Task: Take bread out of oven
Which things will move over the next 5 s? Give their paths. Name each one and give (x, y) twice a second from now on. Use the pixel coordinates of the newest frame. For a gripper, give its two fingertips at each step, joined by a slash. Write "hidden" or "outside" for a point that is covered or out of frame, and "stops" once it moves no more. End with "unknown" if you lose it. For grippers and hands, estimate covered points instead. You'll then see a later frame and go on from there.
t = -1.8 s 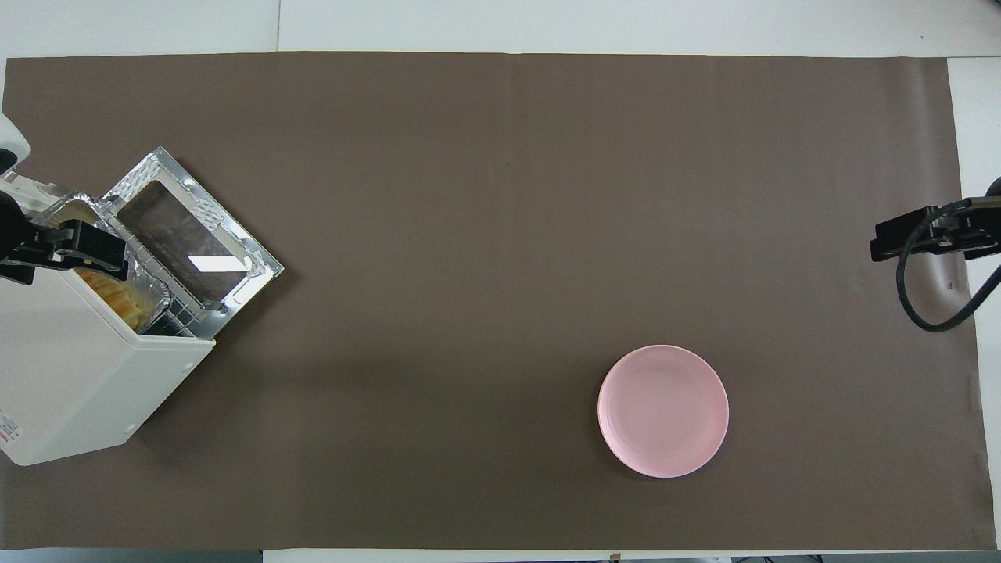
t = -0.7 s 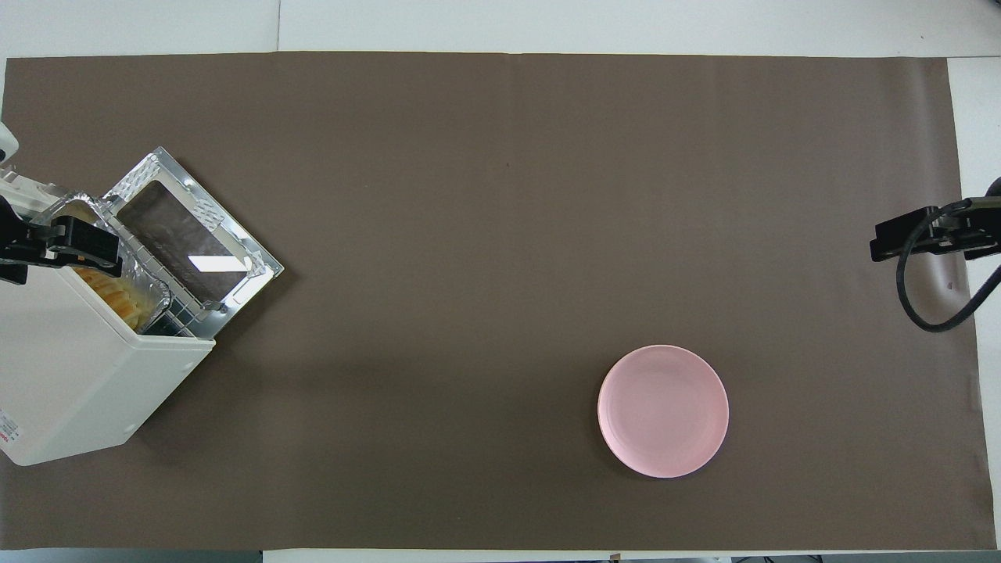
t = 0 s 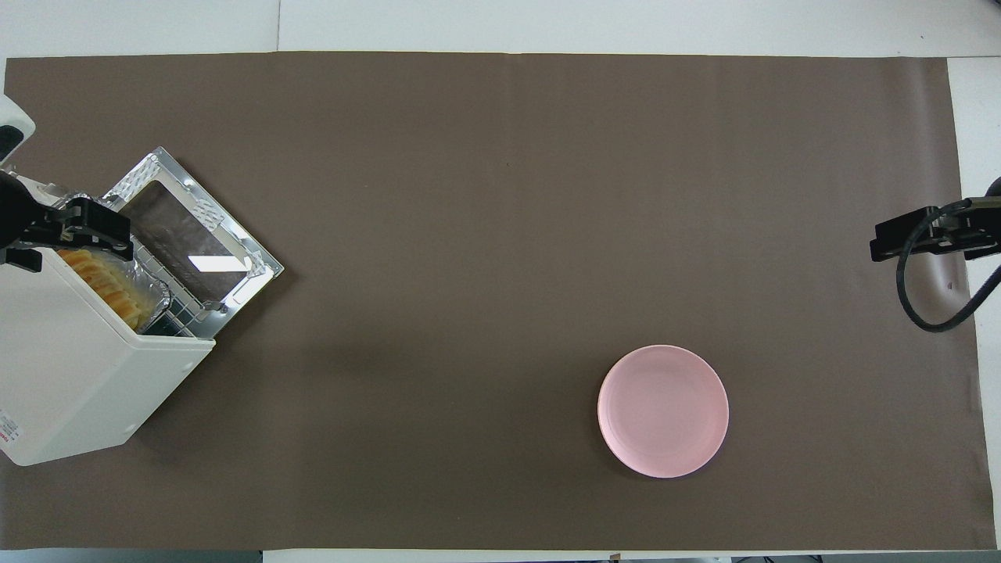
aluminium foil tray: (102, 266) (102, 266) (102, 266) (102, 266) (102, 266) (101, 263) (160, 246) (296, 239) (428, 250) (489, 257) (502, 260)
golden bread loaf: (100, 283) (100, 283) (100, 283) (100, 283) (100, 283) (100, 280) (160, 256) (291, 244) (419, 255) (479, 263) (491, 266)
robot's left gripper: (176, 193)/(101, 214) (167, 185)/(104, 216) (165, 212)/(103, 243) (167, 224)/(109, 254) (167, 231)/(117, 258) (144, 247)/(131, 254) (160, 207)/(159, 207) (353, 208)/(352, 208) (485, 248)/(484, 248) (530, 250)/(522, 250) (531, 225)/(473, 230)
robot's right gripper: (966, 247)/(878, 249) (966, 247)/(878, 249) (966, 247)/(878, 249) (966, 247)/(878, 249) (966, 247)/(878, 249) (966, 247)/(878, 249) (966, 247)/(878, 249) (966, 247)/(878, 249) (993, 250)/(905, 248) (966, 243)/(880, 244) (852, 218)/(776, 228)

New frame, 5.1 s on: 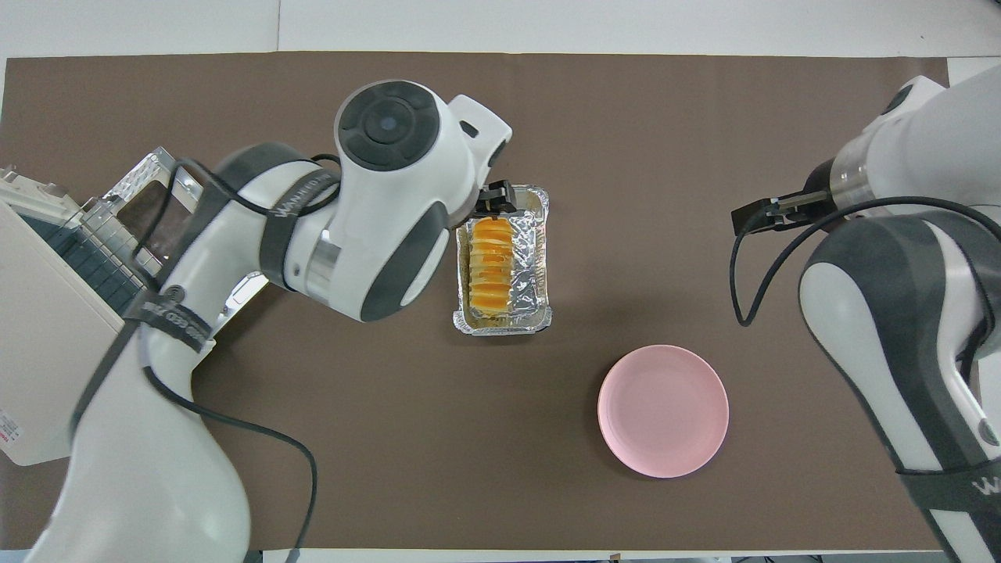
aluminium foil tray: (502, 260) (502, 260) (502, 260) (502, 260) (502, 260) (557, 245) (622, 227) (657, 219) stops
golden bread loaf: (491, 266) (491, 266) (491, 266) (491, 266) (491, 266) (545, 253) (609, 237) (642, 229) stops
robot's left gripper: (490, 208)/(426, 219) (271, 190)/(198, 202) (119, 245)/(40, 246) (112, 287)/(32, 286) (110, 289)/(30, 288) (114, 285)/(34, 282) (134, 289)/(51, 279) (136, 281)/(53, 275) stops
robot's right gripper: (821, 213)/(749, 226) (639, 227)/(573, 237) (570, 235)/(512, 236) (565, 257)/(516, 253) (544, 267)/(542, 267) (608, 223)/(607, 223) (706, 215)/(705, 215) (696, 222)/(695, 222) (718, 214)/(690, 216) (687, 210)/(631, 217) (683, 212)/(630, 217)

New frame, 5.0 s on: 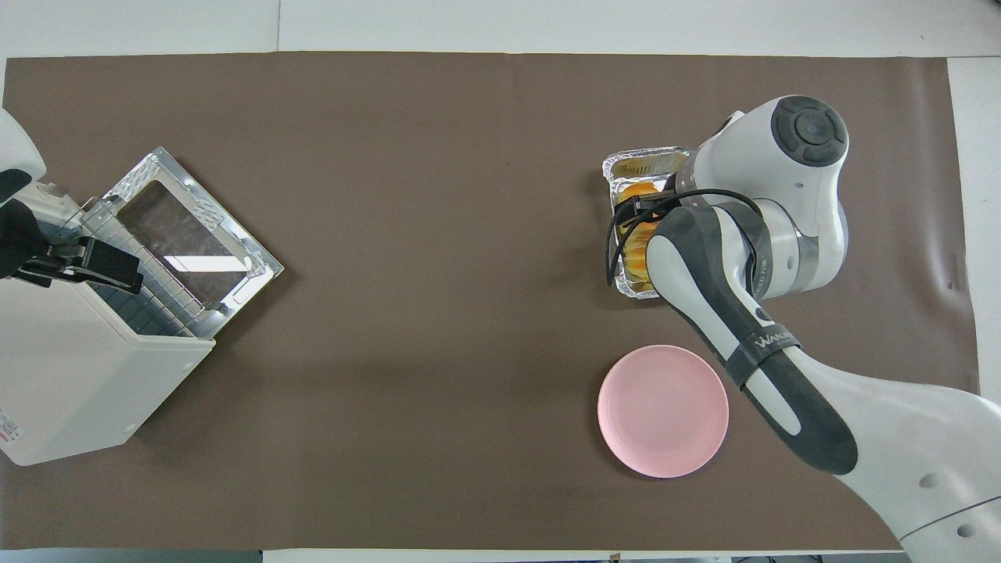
golden bread loaf: (641, 231) (641, 231) (641, 231) (654, 226) (654, 302) (661, 374) (667, 396) (664, 403) stops
robot's right gripper: (683, 213)/(630, 217) (675, 225)/(626, 226) (659, 232)/(637, 233) (657, 223)/(652, 223) (663, 291)/(656, 291) (672, 390)/(666, 390) (674, 397)/(668, 397) (675, 402)/(664, 403) (709, 382)/(652, 387) (821, 332)/(744, 336) (949, 289)/(858, 290)

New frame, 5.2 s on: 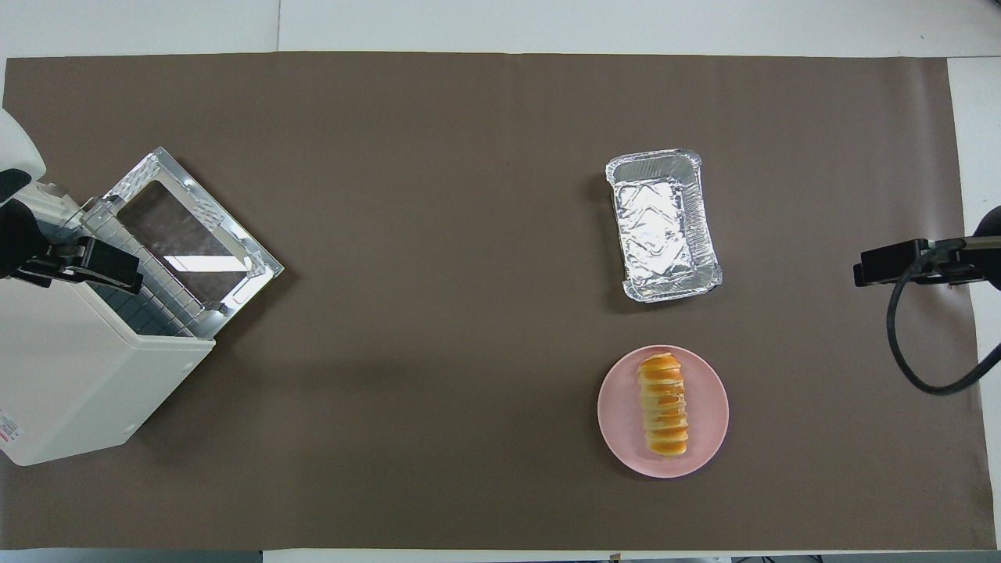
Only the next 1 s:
robot's right gripper: (949, 274)/(861, 275) (976, 266)/(888, 266) (993, 266)/(903, 267)

